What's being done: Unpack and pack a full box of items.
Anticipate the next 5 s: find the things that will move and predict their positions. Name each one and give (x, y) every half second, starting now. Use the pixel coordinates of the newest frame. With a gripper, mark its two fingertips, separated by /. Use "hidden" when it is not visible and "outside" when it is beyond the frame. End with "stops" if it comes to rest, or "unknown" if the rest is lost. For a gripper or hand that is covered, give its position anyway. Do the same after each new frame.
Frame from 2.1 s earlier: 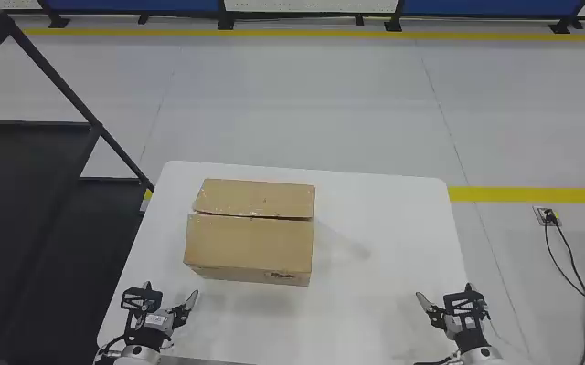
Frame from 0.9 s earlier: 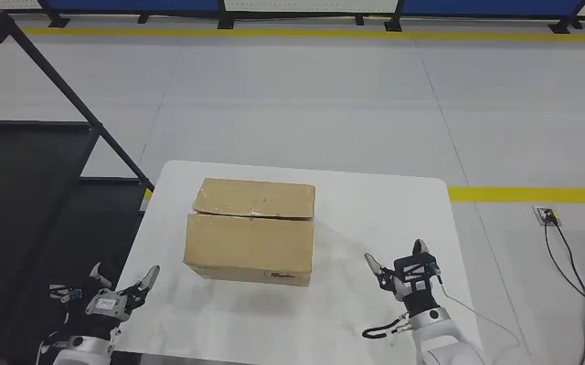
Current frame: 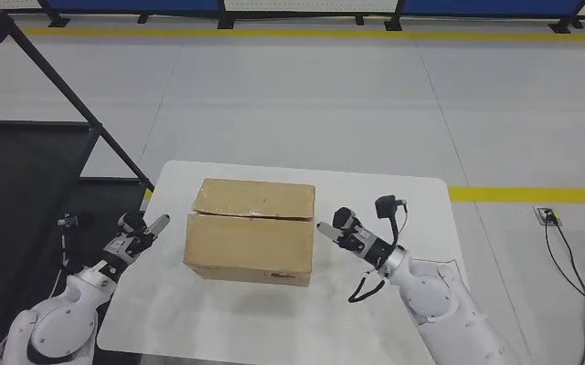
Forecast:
robot's left gripper: (135, 217)/(168, 217) (154, 220)/(181, 219) (167, 210)/(190, 210) (172, 221)/(194, 230) (168, 260)/(195, 281) (171, 261)/(201, 281) stops
robot's right gripper: (317, 228)/(337, 213) (316, 229)/(328, 215) (310, 235)/(304, 223) (306, 300)/(290, 272) (301, 306)/(291, 284) (320, 233)/(294, 238) (320, 203)/(308, 228) (314, 182)/(303, 213) (302, 139)/(302, 171) (289, 142)/(304, 165) (283, 148)/(305, 168)

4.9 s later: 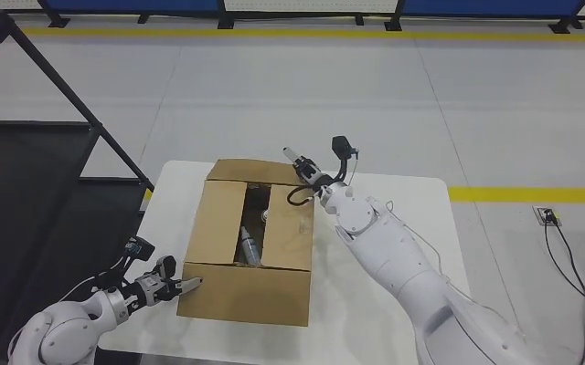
robot's left gripper: (171, 261)/(201, 281) (171, 261)/(201, 281) (150, 244)/(173, 248) (162, 247)/(197, 243) (149, 244)/(182, 239) (143, 245)/(175, 243) (148, 246)/(182, 251) (161, 249)/(196, 261) (171, 251)/(210, 270) (164, 243)/(202, 251) (130, 246)/(167, 243)
robot's right gripper: (284, 148)/(305, 168) (279, 154)/(301, 174) (285, 150)/(303, 170) (285, 154)/(303, 174) (279, 151)/(288, 166) (236, 195)/(252, 207) (225, 216)/(251, 232) (217, 207)/(234, 227) (208, 199)/(221, 220) (202, 204)/(214, 221) (237, 194)/(244, 200)

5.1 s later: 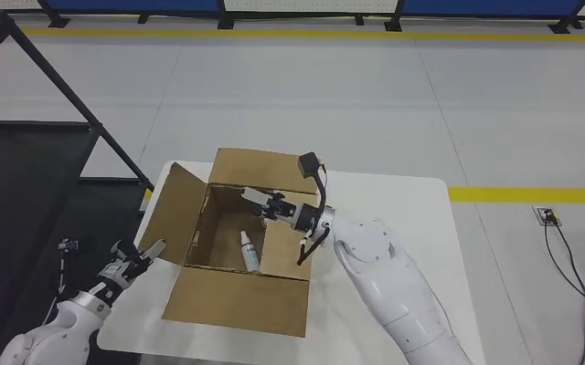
robot's left gripper: (127, 245)/(165, 242) (115, 244)/(152, 236) (109, 245)/(146, 234) (122, 257)/(160, 243) (135, 257)/(176, 250) (75, 221)/(122, 215) (161, 204)/(194, 218) (215, 219)/(245, 230) (223, 220)/(254, 229) stops
robot's right gripper: (245, 192)/(253, 199) (262, 191)/(276, 205) (285, 184)/(301, 201) (317, 175)/(318, 189) (370, 174)/(343, 177) (372, 175)/(345, 178) (367, 195)/(347, 195) (365, 227)/(355, 232) (341, 251)/(365, 246) (321, 259)/(359, 243) (308, 254)/(351, 235)

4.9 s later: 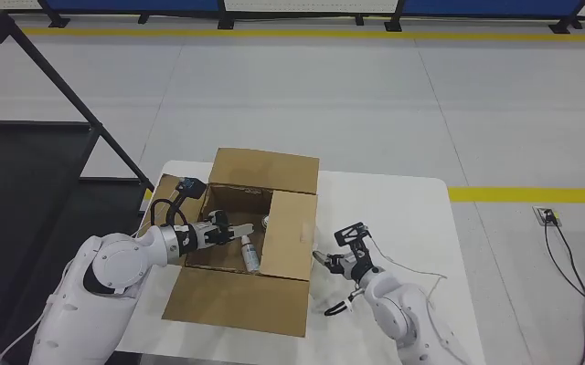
robot's left gripper: (224, 219)/(254, 228) (224, 219)/(254, 228) (224, 219)/(254, 228) (224, 219)/(254, 228) (224, 219)/(254, 228) (224, 219)/(254, 228) (224, 219)/(254, 228) (230, 225)/(262, 232) (254, 235)/(282, 233) (268, 223)/(288, 219) (281, 208)/(303, 211)
robot's right gripper: (310, 256)/(352, 237) (311, 244)/(357, 230) (321, 239)/(371, 232) (334, 225)/(388, 227) (347, 224)/(400, 229) (348, 231)/(397, 233) (349, 230)/(399, 228) (355, 240)/(406, 236) (363, 235)/(413, 237) (373, 231)/(422, 234) (388, 226)/(435, 231)

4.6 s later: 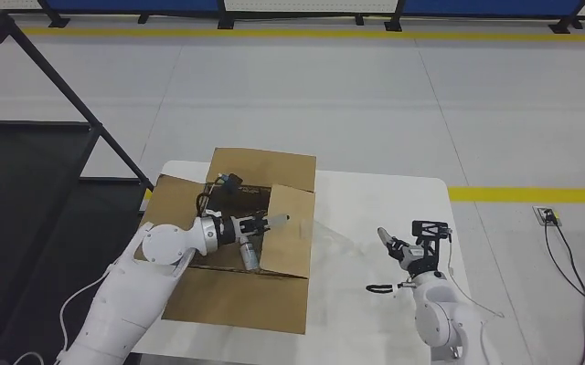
robot's left gripper: (269, 220)/(288, 216) (286, 205)/(311, 211) (311, 197)/(345, 206) (329, 214)/(364, 226) (332, 218)/(367, 228) (314, 191)/(344, 202) (171, 187)/(188, 195) (101, 229)/(104, 234) (107, 229)/(110, 233) (93, 229)/(87, 228) (93, 229)/(87, 228)
robot's right gripper: (374, 230)/(423, 232) (393, 227)/(439, 233) (414, 232)/(459, 241) (416, 234)/(461, 242) (416, 236)/(460, 245) (387, 228)/(432, 224) (274, 265)/(324, 220) (231, 239)/(279, 208) (236, 238)/(283, 211) (247, 235)/(290, 216) (255, 224)/(267, 219)

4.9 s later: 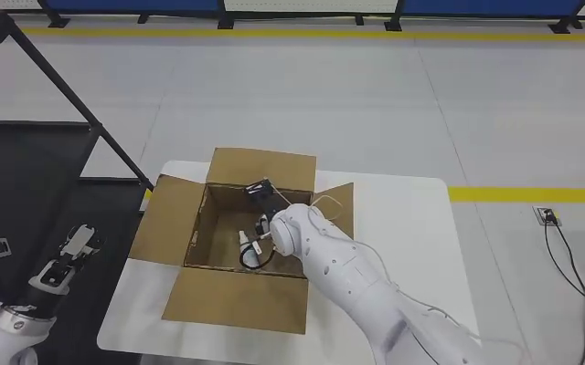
small aerosol can: (269, 226) (319, 224) (369, 222) (409, 220) hidden hidden hidden (416, 244) stops
robot's left gripper: (93, 229)/(87, 228) (93, 229)/(87, 228) (93, 229)/(87, 228) (93, 229)/(87, 228) (93, 229)/(87, 228) (93, 229)/(87, 228) (93, 229)/(87, 228) (72, 232)/(60, 228) (66, 231)/(52, 226) (64, 237)/(67, 229) (68, 234)/(70, 226)
robot's right gripper: (255, 227)/(274, 218) (230, 215)/(243, 208) (293, 198)/(309, 195) (406, 221)/(421, 226) (404, 234)/(418, 239) (400, 228)/(442, 246) (293, 200)/(352, 186) (218, 239)/(262, 206) (225, 260)/(269, 233) (224, 266)/(269, 242) (230, 264)/(266, 246)

